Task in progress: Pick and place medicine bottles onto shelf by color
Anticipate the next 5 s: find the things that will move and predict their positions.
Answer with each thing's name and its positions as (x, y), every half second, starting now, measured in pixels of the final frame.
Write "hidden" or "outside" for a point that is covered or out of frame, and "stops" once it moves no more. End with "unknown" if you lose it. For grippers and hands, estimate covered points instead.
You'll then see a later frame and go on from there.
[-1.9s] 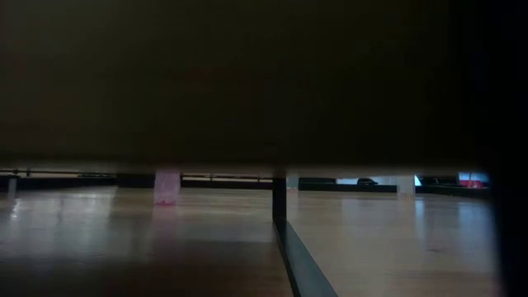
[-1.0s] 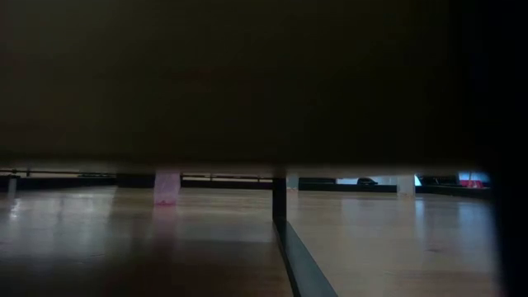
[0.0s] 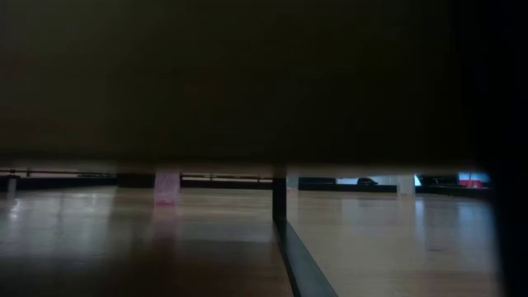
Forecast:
pink medicine bottle: (167, 181) (167, 180) (160, 168) hidden hidden hidden hidden hidden hidden hidden hidden

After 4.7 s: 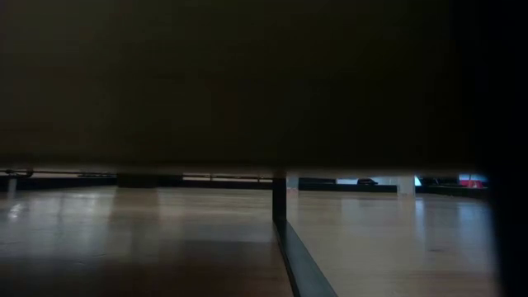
wooden shelf with black frame: (260, 111) (260, 111) (260, 111) (260, 111) (256, 112) (245, 114) (231, 116) stops

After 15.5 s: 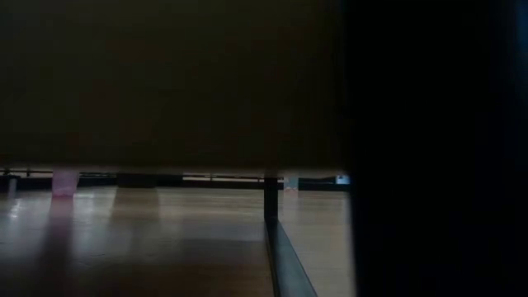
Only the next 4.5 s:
pink medicine bottle: (65, 177) (65, 177) (67, 175) (71, 171) (73, 169) hidden hidden hidden hidden hidden

